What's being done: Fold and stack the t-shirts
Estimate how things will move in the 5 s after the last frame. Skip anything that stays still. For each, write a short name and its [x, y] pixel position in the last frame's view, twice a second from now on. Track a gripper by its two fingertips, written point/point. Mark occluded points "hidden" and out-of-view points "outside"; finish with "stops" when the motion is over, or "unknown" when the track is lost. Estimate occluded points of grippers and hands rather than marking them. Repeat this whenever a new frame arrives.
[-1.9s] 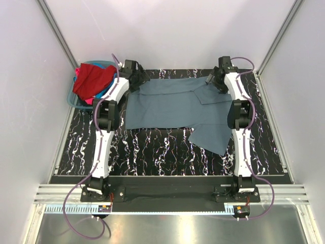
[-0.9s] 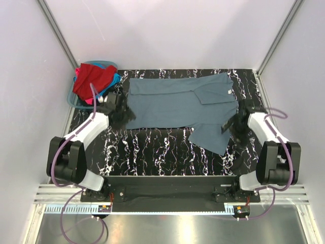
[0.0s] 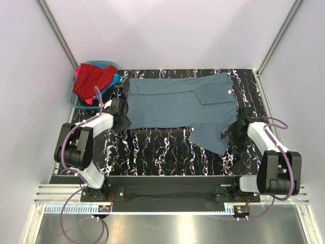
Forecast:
grey-blue t-shirt: [185, 108] [185, 108] [185, 108] [185, 108] [185, 107] [184, 104] [183, 97] stops
robot's left gripper: [123, 130]/[128, 126] [126, 127]/[126, 127] [126, 127]/[126, 127] [126, 127]/[126, 127] [127, 127]/[127, 127] [126, 117]/[126, 117] [124, 107]/[124, 107] [121, 108]/[121, 108] [121, 103]/[121, 103] [122, 103]/[122, 103] [123, 99]/[123, 99]
robot's right gripper: [222, 139]/[232, 152] [222, 145]/[231, 156] [221, 149]/[228, 158] [222, 153]/[226, 157] [224, 150]/[224, 150] [229, 120]/[229, 120] [239, 102]/[239, 102] [239, 94]/[239, 94] [237, 89]/[237, 89] [236, 88]/[236, 88] [235, 84]/[235, 84]

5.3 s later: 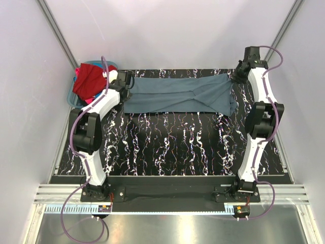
robot's left gripper: [123, 99]/[123, 99] [125, 95]/[125, 95] [125, 95]/[125, 95] [124, 95]/[124, 95] [125, 94]/[125, 94] [126, 94]/[126, 94] [127, 95]/[127, 95] [120, 97]/[133, 90] [131, 80]/[147, 75] [143, 94]/[157, 90] [143, 92]/[157, 89]
robot's right gripper: [232, 81]/[232, 81] [229, 74]/[229, 74] [228, 75]/[228, 75] [228, 73]/[228, 73] [227, 74]/[227, 74] [226, 76]/[226, 76] [225, 78]/[225, 78] [215, 71]/[228, 77] [214, 73]/[227, 82] [208, 86]/[218, 95] [203, 91]/[212, 100]

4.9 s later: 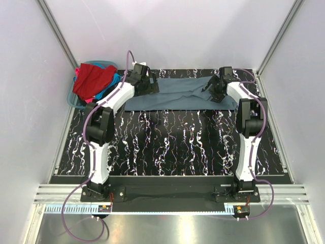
grey-blue t-shirt: [181, 94] [181, 94] [183, 103] [185, 121] [185, 127] stops
robot's left gripper: [143, 94]/[157, 91] [141, 100]/[154, 95] [140, 108]/[154, 103] [136, 133]/[151, 129] [134, 119]/[150, 115] [136, 109]/[152, 110] [138, 114]/[154, 114] [137, 122]/[153, 121] [137, 122]/[153, 121] [137, 124]/[152, 123] [137, 125]/[153, 124]
robot's right gripper: [203, 91]/[212, 99] [204, 91]/[213, 100] [206, 100]/[217, 108] [211, 126]/[222, 135] [213, 117]/[223, 127] [214, 120]/[224, 131] [213, 134]/[218, 139] [213, 130]/[217, 134] [215, 127]/[215, 127] [212, 118]/[212, 118] [207, 102]/[215, 109]

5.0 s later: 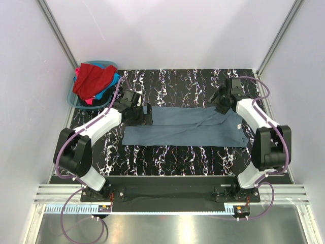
robot's left gripper: [137, 125]/[153, 124] [138, 124]/[153, 123] [138, 124]/[153, 123] [138, 124]/[153, 123] [138, 124]/[153, 123] [141, 118]/[156, 118] [143, 119]/[158, 119] stops
robot's right gripper: [207, 102]/[215, 109] [207, 119]/[214, 124] [208, 120]/[208, 120] [204, 111]/[204, 111] [195, 111]/[204, 114] [200, 101]/[212, 105] [198, 108]/[204, 109] [196, 108]/[205, 110] [199, 108]/[206, 109] [202, 110]/[203, 110] [197, 110]/[197, 110]

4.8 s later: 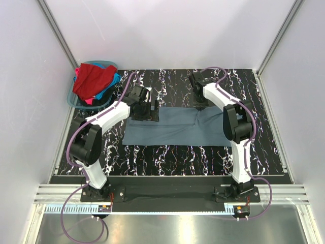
grey-blue t-shirt: [185, 127] [185, 127] [185, 127] [185, 127] [185, 126] [184, 124] [178, 126] [176, 128] [176, 130] stops
robot's left gripper: [144, 120]/[159, 120] [143, 121]/[158, 121] [142, 119]/[157, 120] [146, 110]/[159, 117] [157, 117]/[165, 128] [157, 120]/[169, 128] [164, 139]/[180, 141] [170, 147]/[186, 146] [168, 147]/[185, 146] [159, 134]/[177, 134] [164, 143]/[180, 143]
robot's right gripper: [200, 110]/[200, 110] [194, 110]/[197, 110] [193, 99]/[209, 103] [210, 116]/[223, 128] [210, 118]/[217, 132] [209, 114]/[217, 126] [196, 92]/[207, 101] [173, 88]/[186, 94] [170, 87]/[183, 92] [171, 63]/[186, 68] [169, 94]/[183, 97]

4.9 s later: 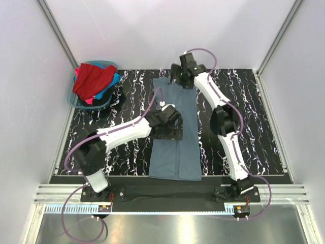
grey-blue t-shirt: [176, 131] [176, 131] [176, 128] [176, 128] [176, 128] [176, 128] [176, 128] [176, 128] [176, 126] [175, 118] [174, 113]
robot's left gripper: [163, 138]/[180, 139] [165, 149]/[182, 149] [165, 146]/[181, 145] [156, 134]/[173, 135] [141, 159]/[155, 155] [145, 172]/[155, 168] [147, 172]/[154, 169] [151, 172]/[154, 171] [152, 171]/[152, 171] [157, 146]/[157, 146] [156, 125]/[156, 125]
robot's right gripper: [168, 84]/[182, 87] [170, 95]/[184, 98] [168, 91]/[181, 93] [173, 68]/[188, 72] [196, 142]/[209, 150] [198, 170]/[207, 178] [198, 169]/[206, 175] [198, 170]/[204, 173] [200, 171]/[200, 171] [191, 146]/[191, 146] [194, 120]/[194, 120]

